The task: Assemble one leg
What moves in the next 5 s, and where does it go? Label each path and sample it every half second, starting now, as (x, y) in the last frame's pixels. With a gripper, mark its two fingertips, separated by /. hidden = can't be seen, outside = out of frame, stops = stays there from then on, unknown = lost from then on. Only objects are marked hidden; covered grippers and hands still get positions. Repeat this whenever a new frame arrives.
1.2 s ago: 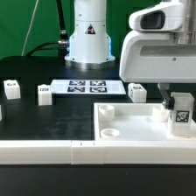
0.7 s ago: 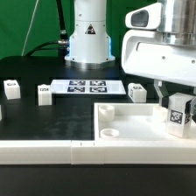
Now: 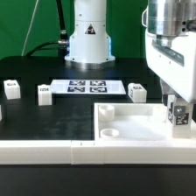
gripper: (170, 106)/(177, 113) (167, 104)/(184, 117) (161, 106)/outside (163, 109)/outside (170, 110)/(194, 111) (172, 110)/(191, 112) (171, 109)/(186, 114) (175, 107)/(182, 114) (175, 105)/(184, 117) (172, 104)/outside (166, 107)/outside

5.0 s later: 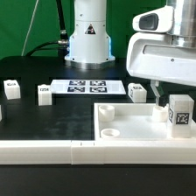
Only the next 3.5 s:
white table leg with tags: (180, 116) (180, 116) (180, 116) (176, 116) (176, 116) (178, 116) (179, 116) (179, 116)
gripper: (166, 107)/outside (160, 110)/outside (166, 111)/(191, 111) (168, 111)/(186, 112) (168, 110)/(186, 114) (173, 108)/(182, 115) (178, 108)/(179, 114) (178, 108)/(177, 114)

